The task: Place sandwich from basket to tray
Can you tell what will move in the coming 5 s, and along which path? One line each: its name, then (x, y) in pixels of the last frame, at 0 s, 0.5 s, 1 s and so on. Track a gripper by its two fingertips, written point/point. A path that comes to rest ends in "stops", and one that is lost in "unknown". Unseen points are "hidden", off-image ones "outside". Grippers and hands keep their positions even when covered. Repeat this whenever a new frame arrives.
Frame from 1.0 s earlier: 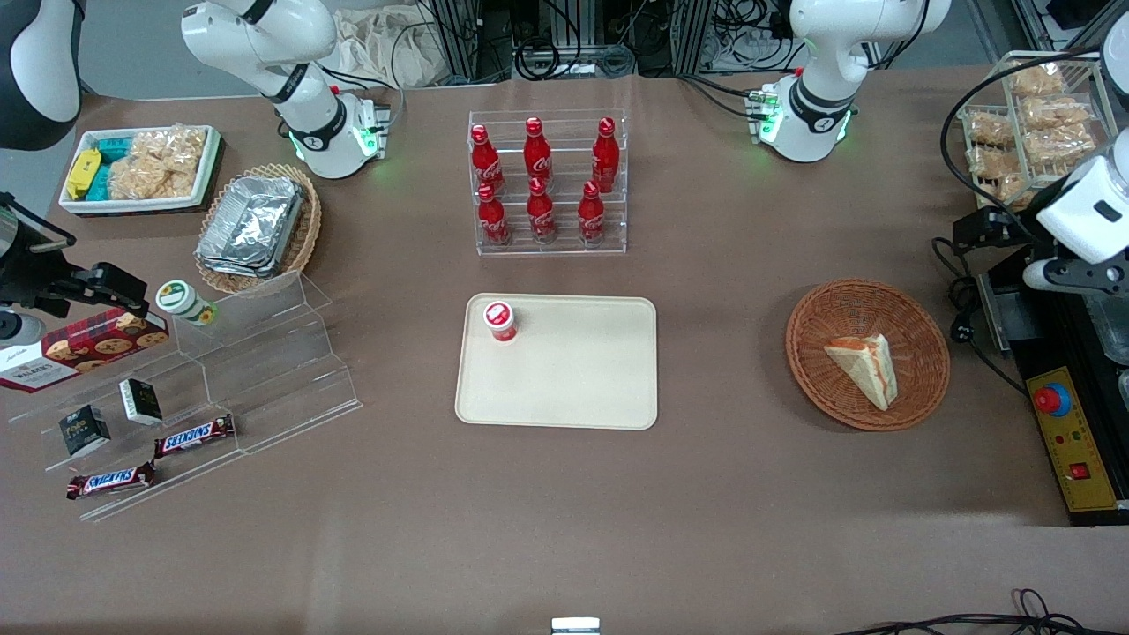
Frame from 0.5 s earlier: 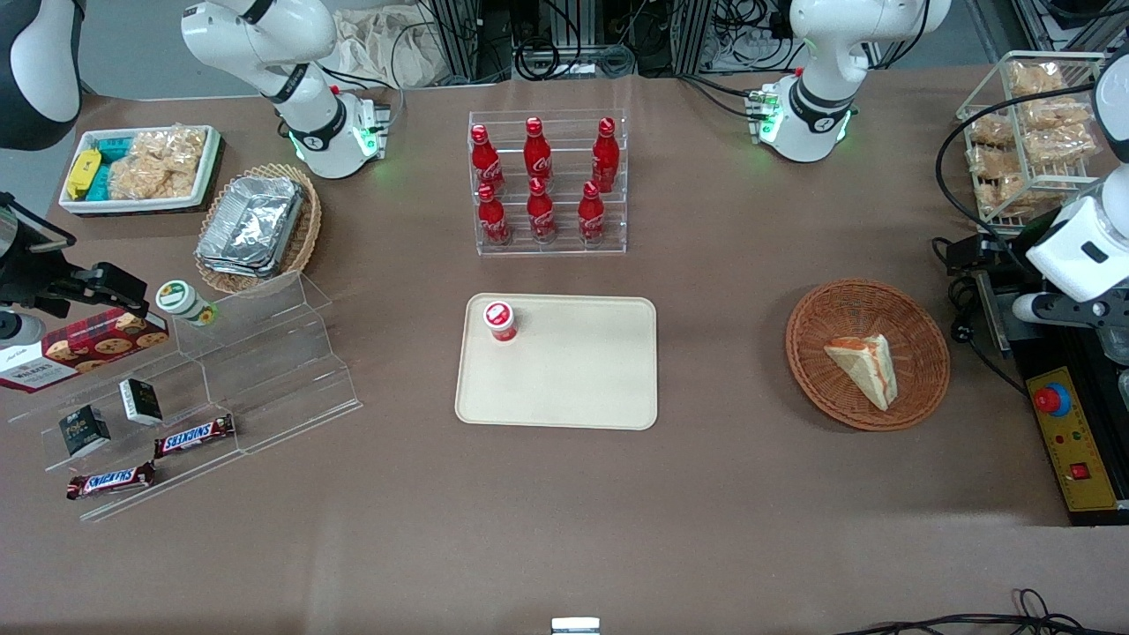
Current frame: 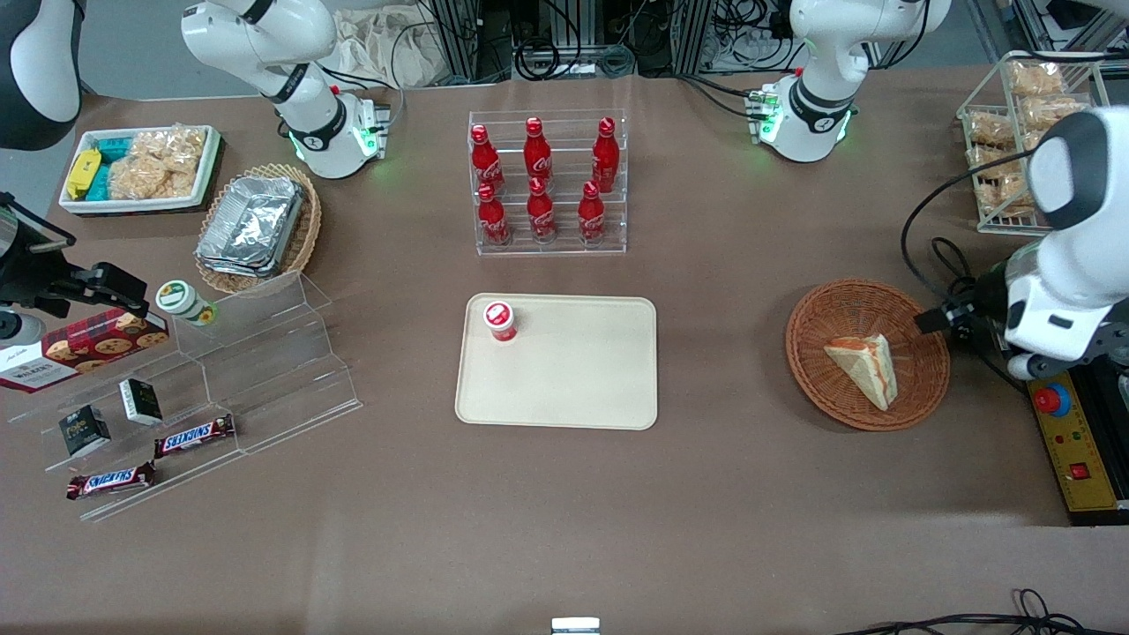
triangular sandwich: (866, 367) (866, 367) (866, 367) (866, 369) (839, 369) (795, 368) (730, 376) hidden hidden hidden (616, 363)
gripper: (924, 332)/(978, 308) (882, 369)/(917, 335) (863, 378)/(896, 345) (857, 380)/(884, 351) (886, 378)/(897, 367) (866, 366)/(876, 360) (714, 374)/(725, 371) (626, 367)/(636, 365) (606, 359)/(630, 354) (657, 373)/(710, 354) (816, 342)/(878, 330)

